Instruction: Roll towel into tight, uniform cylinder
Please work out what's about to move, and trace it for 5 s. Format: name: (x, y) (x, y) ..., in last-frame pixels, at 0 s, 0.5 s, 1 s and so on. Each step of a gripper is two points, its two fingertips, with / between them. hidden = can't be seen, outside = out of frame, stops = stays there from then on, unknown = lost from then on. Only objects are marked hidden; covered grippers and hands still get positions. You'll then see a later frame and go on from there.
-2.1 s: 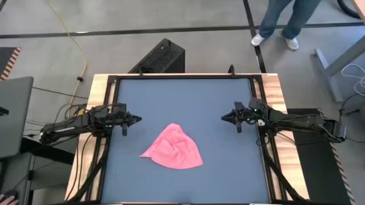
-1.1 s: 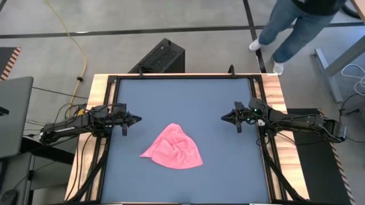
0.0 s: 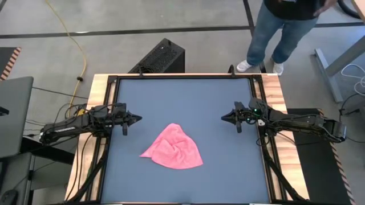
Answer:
pink towel: (174, 149) (174, 149) (174, 149) (174, 149) (174, 149) (174, 149) (175, 150) (175, 150) (175, 149) (170, 146) (166, 145)
robot's left gripper: (142, 117)/(142, 117) (142, 116)/(142, 116) (144, 120)/(144, 120) (148, 143)/(148, 143) (152, 153)/(152, 153) (155, 156)/(152, 161) (158, 159)/(155, 163) (156, 160)/(156, 160) (156, 159)/(156, 159) (154, 142)/(154, 142) (134, 138)/(134, 138)
robot's right gripper: (221, 119)/(221, 118) (221, 119)/(221, 118) (220, 109)/(219, 108) (204, 129)/(203, 127) (189, 152)/(188, 151) (191, 160)/(191, 158) (198, 164)/(197, 160) (201, 166)/(200, 162) (201, 166)/(200, 164) (194, 149)/(194, 149) (197, 145)/(197, 145)

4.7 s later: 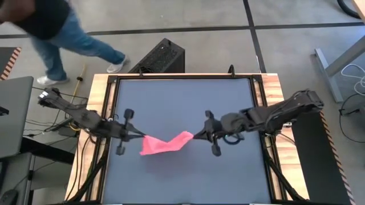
pink towel: (166, 145) (167, 145) (166, 130) (165, 119) (165, 119) (165, 120) (166, 122) (172, 119) (176, 117) stops
robot's left gripper: (144, 134)/(144, 134) (136, 135)/(136, 135) (146, 105)/(146, 105) (144, 100)/(144, 100) (142, 94)/(144, 97) (153, 114)/(153, 115) (155, 136)/(155, 137) (152, 129)/(152, 129) (154, 136)/(153, 139) stops
robot's right gripper: (193, 139)/(193, 139) (194, 137)/(194, 137) (188, 104)/(188, 104) (185, 103)/(187, 99) (174, 126)/(176, 122) (178, 136)/(178, 134) (188, 112)/(188, 112) (190, 110)/(190, 109) (196, 134)/(196, 132) (200, 135)/(200, 133) (200, 134)/(200, 132)

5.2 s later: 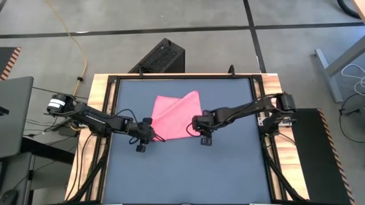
pink towel: (176, 117) (176, 117) (177, 117) (177, 121) (179, 131) (180, 126) (181, 122) (181, 121) (180, 119) stops
robot's left gripper: (154, 136)/(153, 139) (153, 137)/(153, 137) (153, 137)/(153, 137) (153, 141)/(153, 141) (153, 142)/(153, 142) (156, 121)/(156, 121) (162, 115)/(162, 115) (161, 111)/(161, 111) (158, 103)/(159, 106) (160, 105)/(161, 108) (162, 108)/(162, 110)
robot's right gripper: (201, 133)/(201, 131) (199, 137)/(200, 130) (202, 138)/(202, 132) (205, 139)/(206, 138) (201, 149)/(201, 149) (200, 125)/(200, 124) (204, 116)/(204, 116) (202, 113)/(204, 111) (202, 113)/(205, 110) (199, 119)/(201, 117) (201, 118)/(203, 116)

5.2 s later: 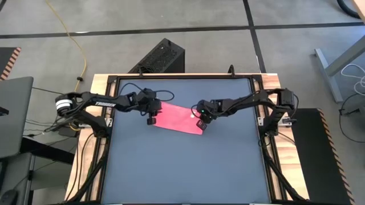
robot's left gripper: (163, 108)/(163, 111) (159, 104)/(159, 107) (156, 103)/(156, 108) (156, 106)/(156, 108) (156, 104)/(156, 108) (158, 106)/(158, 106) (159, 100)/(159, 100) (159, 98)/(159, 98) (158, 95)/(159, 96) (163, 107)/(163, 111) (159, 108)/(159, 109)
robot's right gripper: (200, 118)/(201, 115) (199, 118)/(201, 116) (199, 118)/(201, 116) (199, 118)/(201, 116) (199, 118)/(201, 116) (199, 119)/(201, 116) (200, 119)/(201, 116) (203, 119)/(204, 117) (204, 118)/(204, 118) (205, 117)/(206, 117) (204, 127)/(204, 127)

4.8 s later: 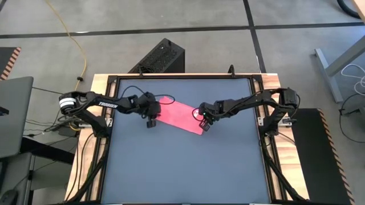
pink towel: (181, 116) (183, 120) (184, 122) (184, 122) (180, 136) stops
robot's left gripper: (159, 112)/(160, 114) (162, 106)/(163, 107) (176, 130)/(176, 131) (180, 137)/(180, 137) (163, 140)/(163, 140) (166, 141)/(166, 142) (179, 146)/(178, 151) stops
robot's right gripper: (205, 118)/(205, 118) (200, 139)/(201, 139) (192, 124)/(193, 124) (197, 127)/(198, 126) (188, 146)/(188, 145) (186, 114)/(186, 113) (185, 111)/(186, 109) (184, 111)/(186, 107) (184, 110)/(185, 109) (183, 110)/(183, 109) (181, 110)/(182, 108)

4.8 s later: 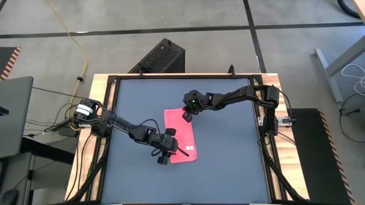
robot's left gripper: (179, 147)/(177, 153) (179, 147)/(177, 153) (178, 147)/(177, 153) (178, 147)/(177, 153) (178, 151)/(177, 156) (181, 152)/(180, 157) (177, 145)/(177, 150) (173, 158)/(172, 163) (173, 151)/(173, 156) (170, 161)/(169, 167) (171, 156)/(171, 161)
robot's right gripper: (182, 110)/(183, 109) (181, 110)/(183, 107) (182, 109)/(184, 106) (182, 109)/(182, 108) (186, 110)/(186, 110) (189, 109)/(189, 109) (190, 109)/(190, 109) (192, 111)/(192, 111) (192, 114)/(194, 112) (189, 154)/(190, 151) (189, 156)/(190, 154)

